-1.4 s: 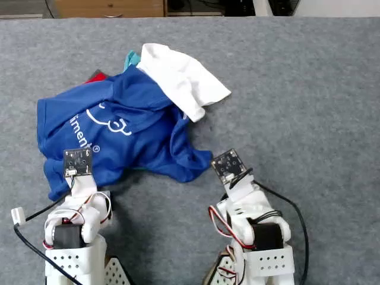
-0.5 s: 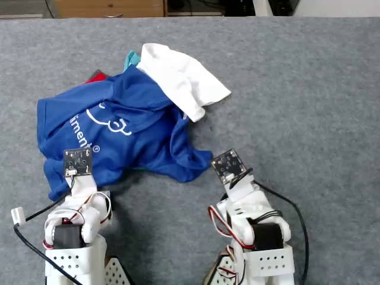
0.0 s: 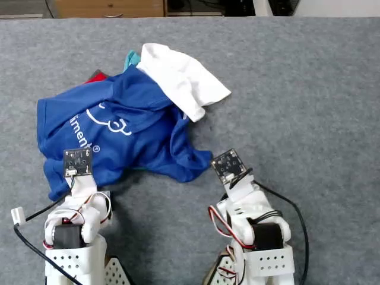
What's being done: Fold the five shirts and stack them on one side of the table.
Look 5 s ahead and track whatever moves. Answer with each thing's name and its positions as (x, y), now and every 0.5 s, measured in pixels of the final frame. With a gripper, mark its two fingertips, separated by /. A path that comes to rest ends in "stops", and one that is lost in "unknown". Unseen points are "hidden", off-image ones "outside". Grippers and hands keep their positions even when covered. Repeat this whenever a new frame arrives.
left gripper: (94, 191)/(99, 191) (94, 191)/(99, 191) (94, 191)/(99, 191) (93, 189)/(98, 189) (91, 186)/(97, 186) (80, 173)/(90, 172) (65, 152)/(84, 146) (84, 141)/(103, 138) (87, 133)/(105, 133) (68, 125)/(86, 123) (53, 146)/(68, 141)
right gripper: (224, 197)/(229, 195) (224, 197)/(229, 195) (224, 197)/(229, 195) (224, 197)/(229, 195) (224, 197)/(229, 195) (224, 197)/(229, 195) (224, 196)/(229, 194) (224, 195)/(229, 193) (224, 192)/(229, 190) (224, 186)/(229, 184) (227, 168)/(232, 166)

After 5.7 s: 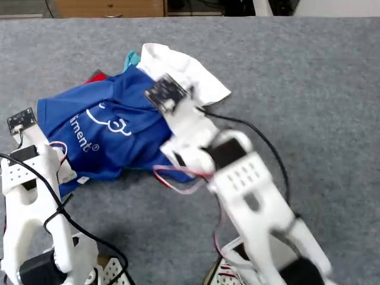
blue printed shirt: (119, 131) (119, 131) (118, 130) (126, 121) (147, 109) (197, 115) (248, 120) (288, 125) (286, 127) (284, 128) (282, 130)
white printed shirt: (165, 95) (165, 95) (165, 95) hidden hidden hidden hidden (157, 95) (115, 97) (73, 99) (39, 102)
black shirt: (129, 109) (129, 109) (129, 109) hidden hidden hidden hidden (122, 111) (88, 122) (53, 133) (26, 143)
left gripper: (59, 185)/(71, 179) (68, 187)/(74, 184) (70, 188)/(74, 185) (70, 188)/(74, 186) (72, 183)/(78, 180) (85, 157)/(101, 152) (99, 131)/(124, 124) (103, 112)/(133, 104) (66, 124)/(87, 118) (29, 136)/(41, 131) (6, 137)/(15, 133)
right gripper: (173, 140)/(185, 132) (134, 119)/(151, 108) (121, 103)/(132, 96) (141, 73)/(146, 70) (174, 46)/(179, 43) (206, 54)/(211, 52) (238, 62)/(243, 60) (262, 70)/(267, 68) (254, 77)/(258, 75) (245, 84)/(249, 82) (237, 90)/(241, 89)

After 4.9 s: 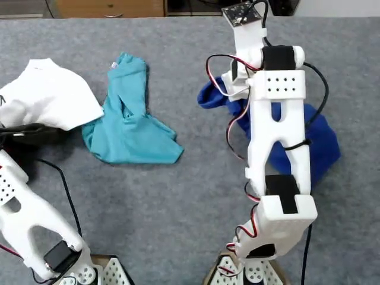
blue printed shirt: (282, 129) (281, 131) (281, 131) (281, 131) (252, 127) (222, 124) (200, 124) (207, 134) stops
teal shirt: (128, 119) (128, 119) (128, 121) (98, 109) (68, 120) (39, 131) (15, 140) stops
black shirt: (25, 142) (33, 145) (36, 147) stops
left gripper: (0, 145)/(4, 142) (30, 104)/(59, 95) (102, 128)/(126, 126) (61, 98)/(65, 97) outside outside outside (122, 125)/(145, 122) (129, 120)/(142, 119) (128, 88)/(145, 87) (133, 118)/(152, 120)
right gripper: (237, 89)/(242, 88) (233, 95)/(237, 94) (233, 95)/(237, 94) (233, 95)/(237, 94) (238, 87)/(243, 85) (244, 79)/(249, 77) (259, 83)/(264, 79) (311, 138)/(322, 121) (287, 138)/(299, 123) (257, 128)/(272, 117) (259, 133)/(271, 120)

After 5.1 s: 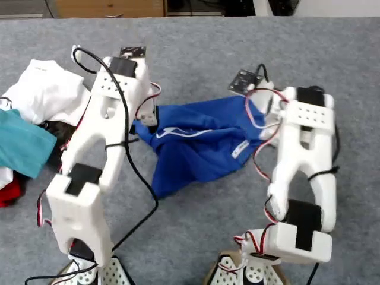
blue printed shirt: (208, 137) (210, 137) (199, 116) (189, 95) (207, 150) (222, 194) (230, 192) (237, 195) (236, 193) (217, 172) (214, 169)
left gripper: (134, 128)/(153, 131) (156, 141)/(160, 141) (143, 108)/(148, 107) (131, 74)/(135, 74) (116, 114)/(139, 117) (114, 151)/(150, 155) (163, 171)/(191, 170) (195, 184)/(203, 186) (197, 176)/(202, 177) (152, 99)/(157, 97) (136, 97)/(151, 94)
right gripper: (261, 134)/(272, 122) (268, 131)/(272, 127) (280, 116)/(284, 112) (292, 101)/(296, 97) (288, 114)/(292, 110) (289, 124)/(294, 121) (309, 123)/(313, 119) (340, 137)/(343, 133) (341, 137)/(344, 133) (311, 119)/(315, 115) (291, 106)/(295, 102)

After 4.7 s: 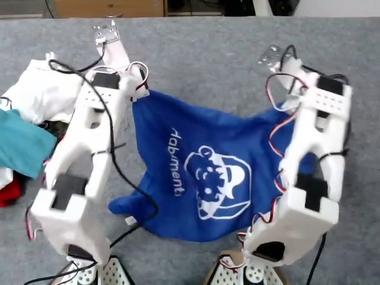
blue printed shirt: (214, 170) (214, 169) (216, 167) (216, 168) (215, 168) (215, 169) (215, 169) (213, 165) (204, 152) (201, 153) (199, 153)
left gripper: (139, 96)/(144, 95) (134, 98)/(156, 94) (145, 113)/(157, 113) (141, 111)/(158, 107) (136, 110)/(158, 101) (133, 112)/(157, 102) (138, 120)/(157, 114) (151, 117)/(157, 116) (143, 88)/(150, 86) (129, 90)/(146, 85) (119, 92)/(142, 85)
right gripper: (287, 112)/(291, 108) (293, 102)/(298, 97) (298, 102)/(309, 91) (297, 107)/(307, 96) (295, 112)/(306, 100) (294, 115)/(305, 102) (294, 115)/(305, 102) (295, 114)/(305, 102) (289, 114)/(300, 102) (261, 125)/(272, 113) (241, 136)/(252, 123)

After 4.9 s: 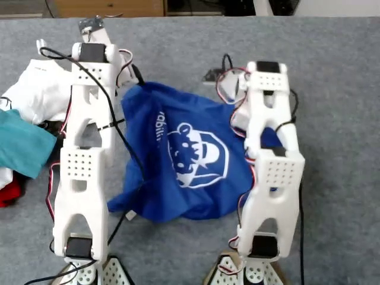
blue printed shirt: (199, 153) (202, 153) (204, 153) (206, 153) (206, 153) (207, 153) (207, 153) (207, 153) (207, 152) (212, 133) (222, 95)
left gripper: (118, 92)/(142, 84) (125, 92)/(142, 86) (132, 92)/(142, 87) (137, 93)/(143, 90) (139, 95)/(145, 94) (141, 98)/(146, 97) (141, 98)/(146, 97) (141, 98)/(146, 97) (141, 96)/(146, 95) (134, 72)/(139, 71) (99, 23)/(105, 22)
right gripper: (239, 134)/(249, 122) (252, 143)/(263, 129) (265, 152)/(277, 137) (271, 142)/(283, 129) (271, 120)/(284, 110) (272, 98)/(285, 92) (273, 97)/(283, 92) (274, 97)/(281, 93) (278, 91)/(282, 88) (303, 58)/(307, 55) (369, 31)/(374, 27)

